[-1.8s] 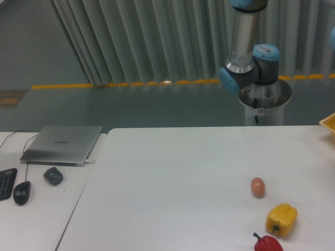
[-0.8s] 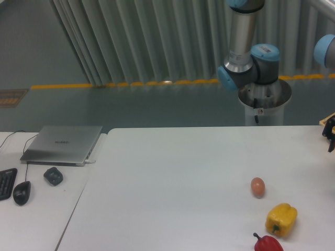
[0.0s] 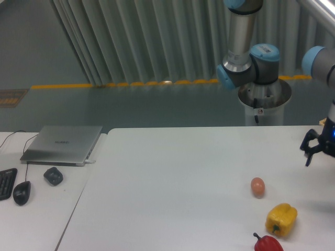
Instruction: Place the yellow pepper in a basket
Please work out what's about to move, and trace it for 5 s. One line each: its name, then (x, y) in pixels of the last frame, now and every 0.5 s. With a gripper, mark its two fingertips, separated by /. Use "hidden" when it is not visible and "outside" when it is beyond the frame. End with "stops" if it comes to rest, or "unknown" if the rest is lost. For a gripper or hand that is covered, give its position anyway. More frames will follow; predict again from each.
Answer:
yellow bell pepper: (282, 220) (282, 220) (282, 220) (282, 220) (282, 220) (282, 220) (282, 220) (281, 219) (283, 214) (298, 192) (313, 163)
gripper: outside/(310, 164) (320, 200)/(287, 186) (301, 209)/(271, 193) (297, 213)/(267, 197) (297, 215)/(268, 199) (297, 217)/(268, 201) (302, 218)/(272, 202) (298, 217)/(272, 204) (292, 214)/(277, 207) (309, 188)/(294, 183) (325, 160)/(310, 155)

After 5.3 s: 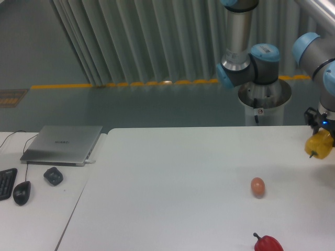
yellow bell pepper: (319, 145) (327, 127) hidden hidden hidden hidden hidden hidden hidden hidden hidden
gripper: (333, 140)/(320, 133) outside/(331, 118) outside outside outside outside outside outside outside outside outside

